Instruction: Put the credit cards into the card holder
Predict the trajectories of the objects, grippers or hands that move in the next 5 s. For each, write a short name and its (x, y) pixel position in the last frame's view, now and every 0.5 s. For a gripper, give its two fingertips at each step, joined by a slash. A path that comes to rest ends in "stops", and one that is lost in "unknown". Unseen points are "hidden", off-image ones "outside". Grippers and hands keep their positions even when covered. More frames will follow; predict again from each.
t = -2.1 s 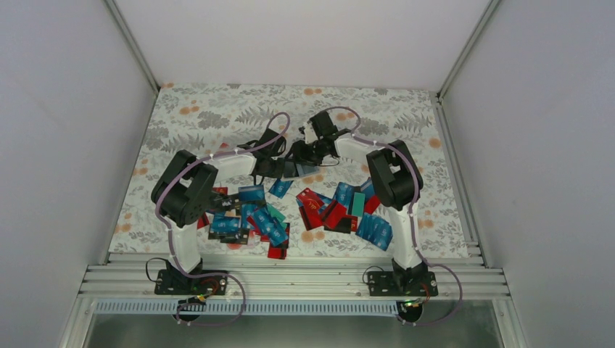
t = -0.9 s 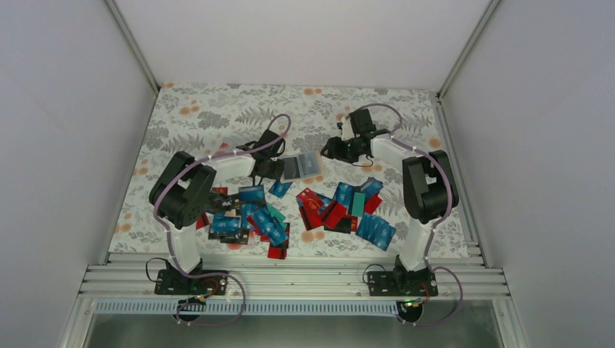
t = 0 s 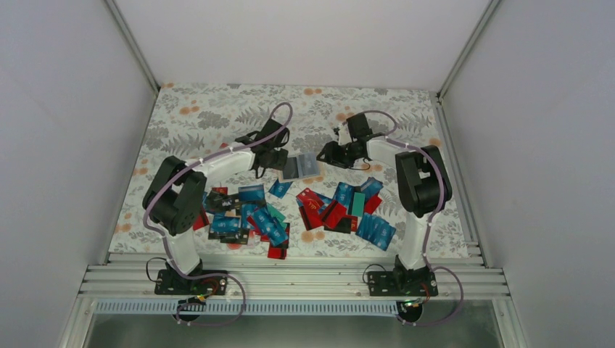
robot's left gripper: (273, 157)/(281, 159) (294, 160)/(296, 160) (297, 165)/(297, 165) (299, 164)/(299, 165) (299, 165)/(300, 166) (299, 166)/(299, 167) (300, 167)/(300, 167) (302, 166)/(302, 166) (301, 166)/(301, 166) (291, 163)/(292, 163) (294, 168)/(294, 168)
robot's right gripper: (318, 158)/(328, 162) (320, 161)/(328, 165) (322, 162)/(330, 166) (318, 166)/(325, 171) (319, 167)/(326, 172) (318, 166)/(325, 171) (315, 166)/(320, 171) (313, 164)/(317, 170) (310, 161)/(315, 166) (319, 159)/(328, 163) (311, 160)/(319, 165)

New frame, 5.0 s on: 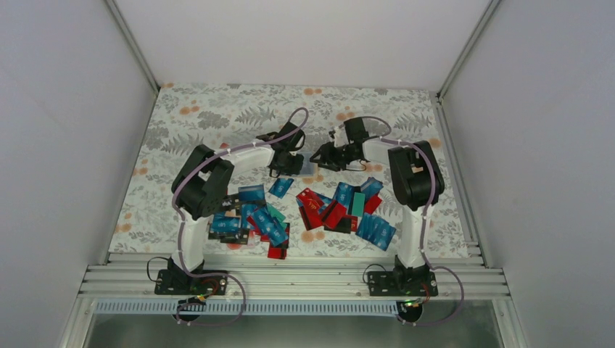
robot's left gripper: (294, 168)/(295, 168) (296, 169)/(296, 169) (300, 169)/(300, 169) (290, 166)/(291, 166) (272, 162)/(276, 162) (266, 160)/(276, 162) (270, 161)/(275, 162) stops
robot's right gripper: (310, 160)/(318, 165) (306, 159)/(312, 164) (305, 157)/(311, 162) (299, 156)/(306, 161) (294, 155)/(301, 159) (288, 154)/(296, 158) (287, 156)/(295, 160) (279, 159)/(287, 162) (277, 164)/(284, 167) (291, 146)/(297, 149) (303, 158)/(309, 160)

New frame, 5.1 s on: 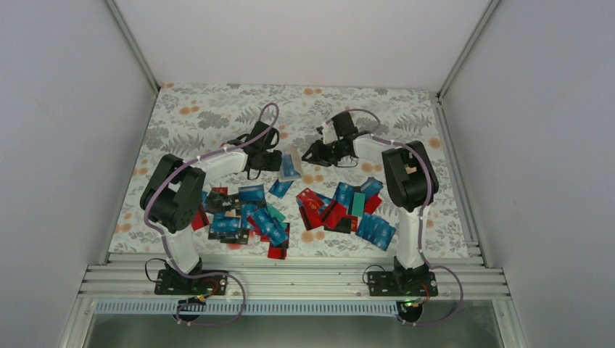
robot's right gripper: (303, 159)/(308, 161) (294, 165)/(300, 167) (290, 164)/(298, 165) (289, 163)/(296, 164) (290, 163)/(296, 164) (290, 163)/(296, 164) (290, 155)/(296, 156) (283, 162)/(288, 163) stops

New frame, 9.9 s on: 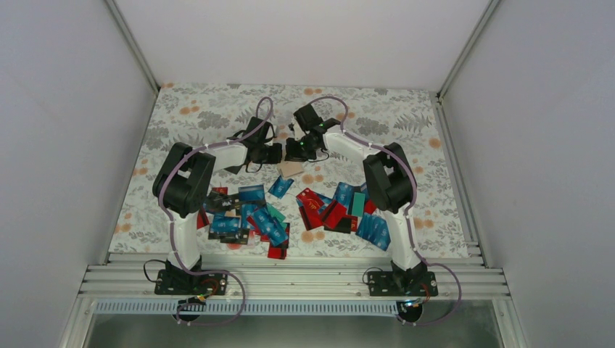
robot's left gripper: (280, 156)/(280, 156) (280, 156)/(280, 156) (280, 156)/(280, 156) (280, 156)/(280, 156) (280, 156)/(280, 156) (279, 156)/(279, 156) (276, 163)/(276, 163) (281, 161)/(282, 161) (279, 158)/(280, 158) (273, 160)/(273, 160) (251, 141)/(267, 141)
robot's right gripper: (287, 159)/(288, 159) (287, 162)/(288, 162) (288, 161)/(288, 161) (288, 161)/(289, 161) (288, 162)/(289, 162) (289, 161)/(290, 161) (288, 161)/(289, 161) (284, 160)/(284, 160) (283, 160)/(284, 160) (281, 160)/(283, 160) (276, 148)/(291, 147)

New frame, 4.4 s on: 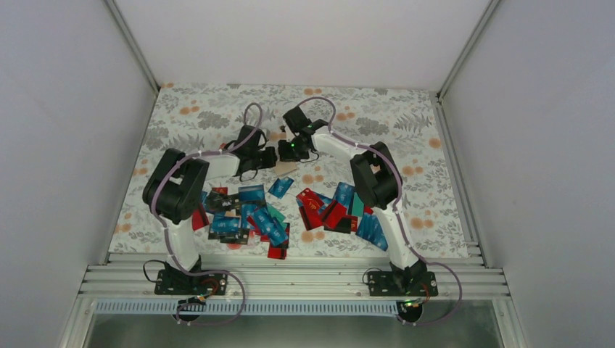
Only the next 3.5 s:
robot's left gripper: (275, 158)/(276, 158) (257, 146)/(267, 146) (224, 129)/(255, 127) (194, 128)/(229, 124) (197, 134)/(232, 136) (189, 145)/(222, 146) (178, 150)/(210, 148) (177, 147)/(208, 145)
robot's right gripper: (282, 160)/(283, 160) (276, 153)/(289, 153) (295, 116)/(321, 116) (339, 115)/(369, 118) (361, 120)/(393, 125) (371, 136)/(401, 142) (382, 154)/(411, 160) (389, 145)/(417, 150)

